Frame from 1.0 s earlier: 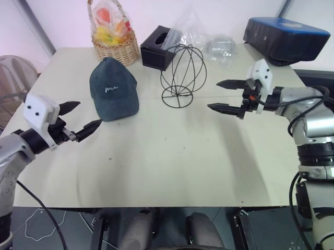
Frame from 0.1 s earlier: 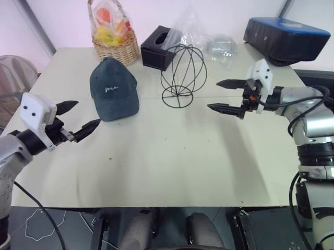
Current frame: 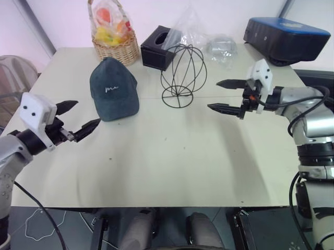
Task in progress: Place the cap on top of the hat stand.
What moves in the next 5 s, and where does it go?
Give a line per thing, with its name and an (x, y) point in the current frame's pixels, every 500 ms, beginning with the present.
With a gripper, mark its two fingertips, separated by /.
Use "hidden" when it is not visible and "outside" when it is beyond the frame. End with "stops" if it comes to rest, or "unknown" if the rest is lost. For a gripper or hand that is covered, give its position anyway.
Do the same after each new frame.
dark teal baseball cap: (114, 90) (114, 90) (114, 90) (114, 90) (114, 89) (115, 88) (113, 84) (112, 80) (114, 71) (125, 54) (142, 37)
left gripper: (78, 102)/(101, 119) (81, 110)/(101, 131) (89, 115)/(108, 133) (95, 113)/(111, 129) (95, 105)/(111, 120) (97, 103)/(109, 116) (99, 107)/(103, 112) (101, 105)/(103, 108) (108, 96)/(110, 98) (123, 80)/(125, 83) (142, 65)/(144, 68)
right gripper: (216, 84)/(207, 105) (216, 84)/(207, 105) (216, 86)/(207, 107) (214, 86)/(205, 107) (214, 86)/(205, 107) (214, 86)/(205, 107) (216, 86)/(206, 107) (216, 86)/(207, 107) (217, 85)/(207, 107) (222, 85)/(211, 106) (225, 85)/(214, 106)

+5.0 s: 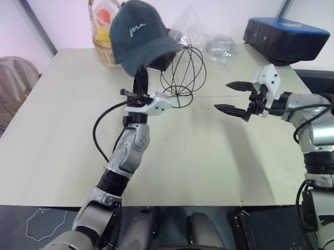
dark teal baseball cap: (142, 37) (170, 33) (180, 43) (183, 55) (184, 64) (183, 69) (183, 70) stops
left gripper: (142, 65)/(144, 68) (163, 62)/(165, 65) (173, 72)/(174, 75) (174, 85)/(176, 88) (175, 96)/(176, 98) (170, 102)/(171, 106) (170, 104)/(171, 107) (170, 105)/(171, 108) (169, 106)/(171, 114) (161, 109)/(168, 127) (124, 92)/(141, 114)
right gripper: (225, 85)/(214, 106) (226, 85)/(214, 105) (228, 85)/(216, 106) (229, 85)/(217, 105) (230, 84)/(218, 105) (231, 83)/(218, 103) (232, 81)/(219, 102) (232, 81)/(219, 102) (232, 81)/(219, 102) (234, 81)/(221, 102) (239, 81)/(225, 102)

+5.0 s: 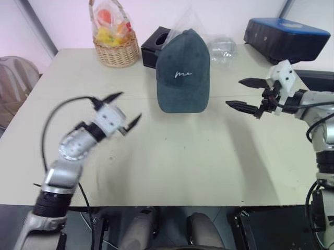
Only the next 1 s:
left gripper: (124, 92)/(141, 114) (111, 86)/(128, 108) (107, 85)/(123, 109)

